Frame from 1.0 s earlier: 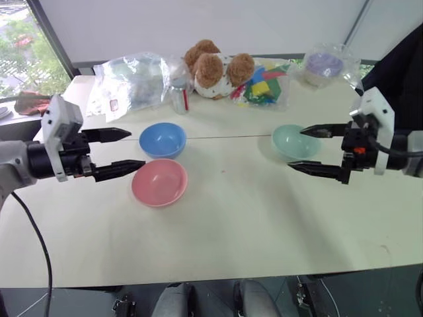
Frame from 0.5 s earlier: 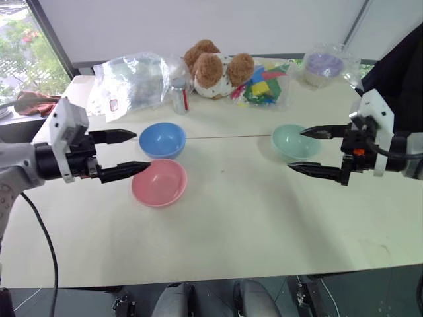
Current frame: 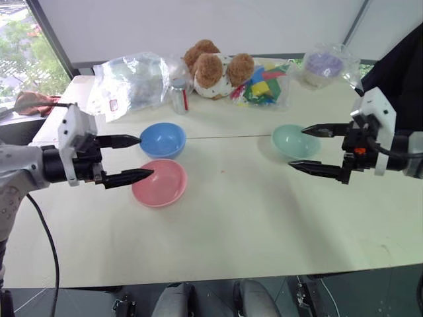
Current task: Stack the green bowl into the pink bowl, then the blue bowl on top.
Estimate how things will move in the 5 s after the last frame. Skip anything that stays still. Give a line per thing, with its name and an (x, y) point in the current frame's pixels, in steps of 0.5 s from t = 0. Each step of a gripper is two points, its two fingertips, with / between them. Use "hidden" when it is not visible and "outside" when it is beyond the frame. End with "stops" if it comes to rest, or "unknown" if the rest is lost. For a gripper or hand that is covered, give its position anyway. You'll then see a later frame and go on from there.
pink bowl: (159, 182) (159, 182) (159, 182) (180, 182) (233, 181) (237, 177) stops
green bowl: (296, 143) (296, 143) (296, 143) (296, 143) (296, 143) (296, 143) (296, 143) (296, 143) (276, 152) (256, 161) (235, 175)
left gripper: (141, 140)/(155, 171) (159, 182)/(160, 215) (168, 196)/(165, 219) (179, 201)/(180, 209) (225, 201)/(223, 208) (232, 198)/(230, 204) (238, 168)/(223, 201) (182, 127)/(185, 162) (169, 131)/(176, 164) (156, 136)/(166, 166) (145, 141)/(159, 169)
right gripper: (301, 131)/(288, 163) (293, 135)/(281, 166) (291, 133)/(279, 165) (292, 131)/(280, 163) (291, 131)/(278, 163) (295, 131)/(282, 163) (295, 137)/(280, 165) (290, 143)/(276, 164) (272, 157)/(264, 174) (255, 171)/(252, 184) (237, 180)/(245, 199)

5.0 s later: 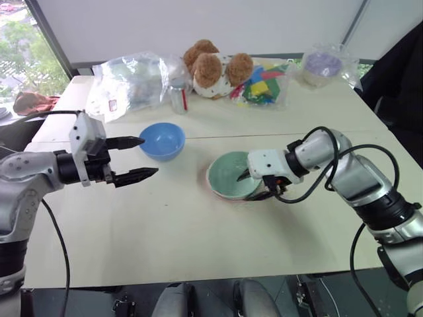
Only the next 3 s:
blue bowl: (163, 141) (161, 140) (159, 140) (174, 145) (223, 158) (240, 172) (239, 172)
left gripper: (145, 141)/(159, 169) (153, 146)/(162, 166) (160, 151)/(166, 162) (176, 155)/(181, 165) (215, 168)/(219, 182) (233, 162)/(229, 184) (225, 133)/(220, 169)
right gripper: (237, 180)/(245, 199) (251, 157)/(251, 184) (266, 134)/(258, 168) (279, 125)/(267, 162) (291, 125)/(277, 160) (298, 126)/(283, 161) (297, 127)/(282, 162)

